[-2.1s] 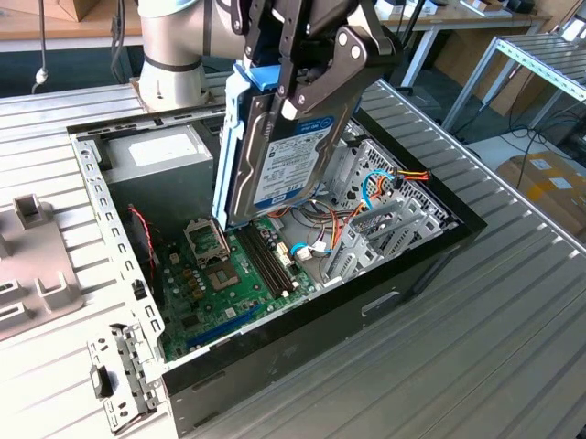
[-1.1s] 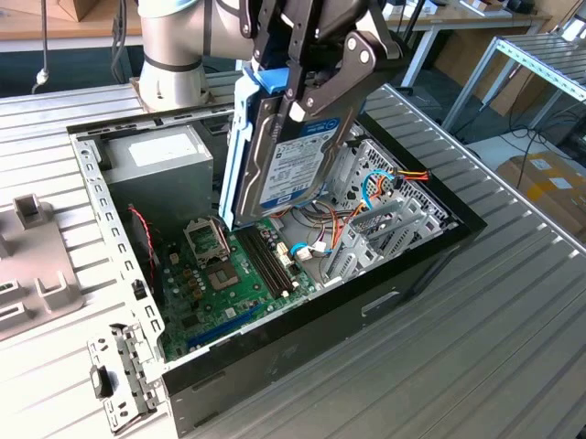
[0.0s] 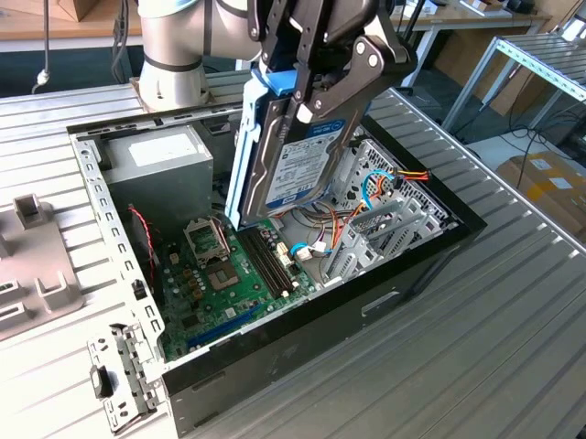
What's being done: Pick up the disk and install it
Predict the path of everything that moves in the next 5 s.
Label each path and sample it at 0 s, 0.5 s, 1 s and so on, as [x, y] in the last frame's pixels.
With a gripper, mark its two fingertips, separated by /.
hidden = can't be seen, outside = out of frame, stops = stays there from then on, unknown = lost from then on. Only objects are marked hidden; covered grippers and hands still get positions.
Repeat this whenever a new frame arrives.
hard disk in blue caddy: [296, 147] [299, 148] [301, 148] [304, 149] [306, 150] [308, 150] [309, 151] [311, 151] stops
gripper: [278, 115]/[297, 139] [280, 115]/[299, 139] [283, 116]/[302, 140] [286, 117]/[305, 140] [288, 118]/[307, 141] [291, 118]/[310, 141] [292, 119]/[311, 142] [294, 120]/[313, 143] stops

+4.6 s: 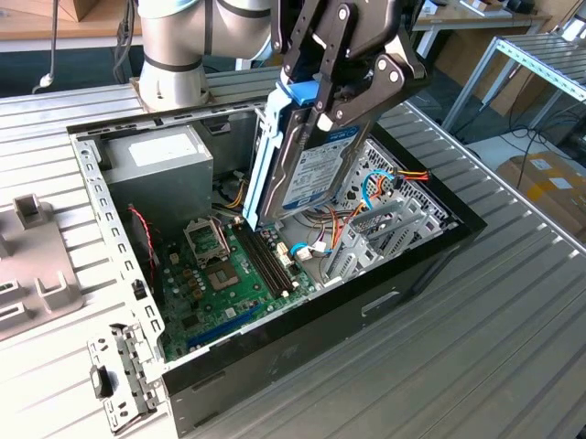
hard disk in blue caddy: [313, 153] [313, 154] [314, 155] [315, 157] [316, 158] [318, 159] [320, 161] [322, 162] [324, 163] stops
gripper: [296, 122]/[315, 144] [296, 123]/[315, 146] [297, 125]/[315, 148] [298, 127]/[316, 150] [300, 129]/[318, 151] [303, 130]/[321, 153] [305, 131]/[323, 153] [306, 132]/[325, 154] [308, 133]/[326, 155] stops

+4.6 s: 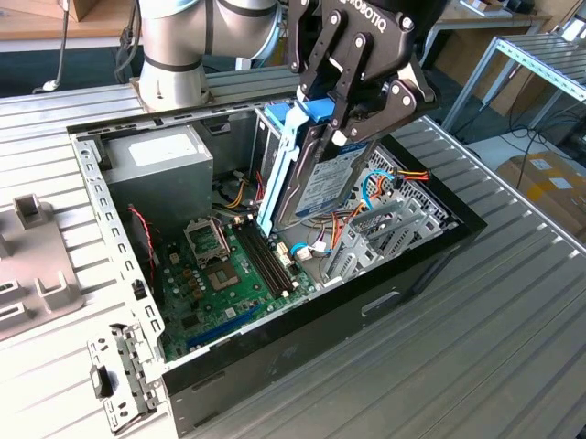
hard disk in blue caddy: [326, 164] [328, 165] [329, 167] [331, 169] [333, 171] [339, 174] [343, 176] [347, 179] [349, 181] [351, 183] [355, 186]
gripper: [310, 135]/[328, 156] [312, 136]/[330, 158] [314, 137]/[332, 159] [315, 139]/[333, 160] [318, 142]/[336, 164] [325, 145]/[343, 167] [329, 148]/[348, 170] [332, 150]/[350, 172] [335, 152]/[353, 174] [337, 155]/[356, 176] [341, 157]/[359, 179]

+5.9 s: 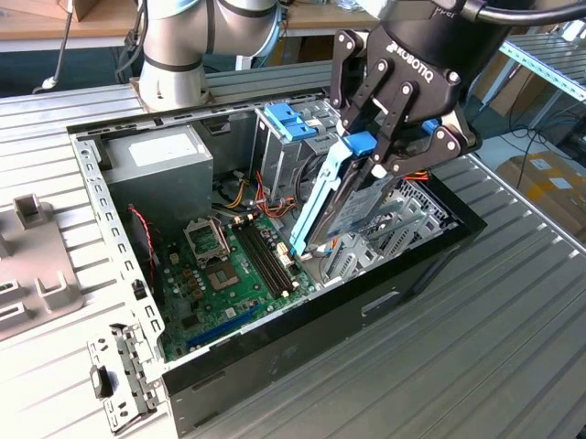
hard disk in blue caddy: [361, 190] [364, 192] [366, 194] [369, 196] [372, 198] [375, 199] [378, 201] [381, 202] [388, 194] [394, 186] [401, 178]
gripper: [347, 162]/[365, 183] [350, 164]/[368, 185] [352, 166]/[370, 187] [356, 169]/[374, 190] [359, 170]/[377, 191] [362, 173]/[381, 194] [365, 175]/[383, 195] [366, 174]/[384, 195] [382, 159]/[401, 180] [393, 154]/[411, 174] [397, 152]/[415, 171]

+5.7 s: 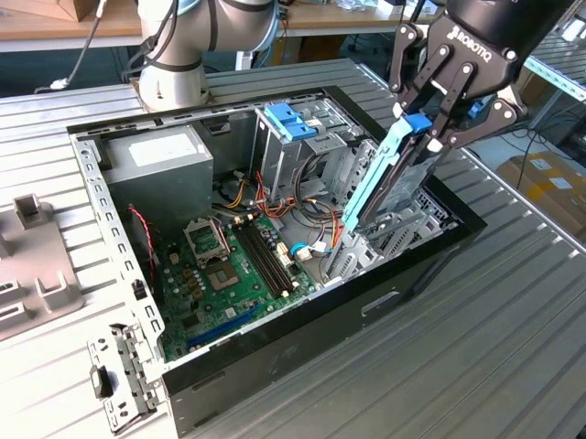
hard disk in blue caddy: [410, 167] [419, 164] [428, 162] [433, 159] [435, 156] [436, 155] [435, 156] [433, 156] [431, 157] [429, 158] [426, 159]
gripper: [399, 141]/[417, 159] [409, 138]/[426, 156] [418, 135]/[436, 152] [422, 133]/[440, 150] [425, 129]/[443, 146] [425, 128]/[443, 145] [425, 128]/[443, 145] [425, 128]/[443, 145] [422, 129]/[440, 146] [418, 131]/[436, 149] [417, 132]/[435, 149]

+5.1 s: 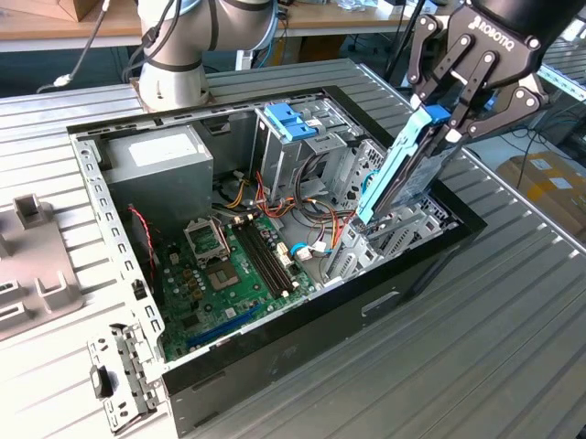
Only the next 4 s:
hard disk in blue caddy: [426, 159] [421, 163] [416, 166] [411, 170] [408, 172] [410, 170] [414, 166] [418, 164] [421, 165]
gripper: [415, 133]/[433, 150] [407, 136]/[425, 154] [401, 141]/[419, 159] [398, 145]/[415, 163] [396, 148]/[412, 166] [398, 146]/[415, 164] [403, 138]/[420, 156] [409, 138]/[426, 155] [411, 139]/[428, 156]

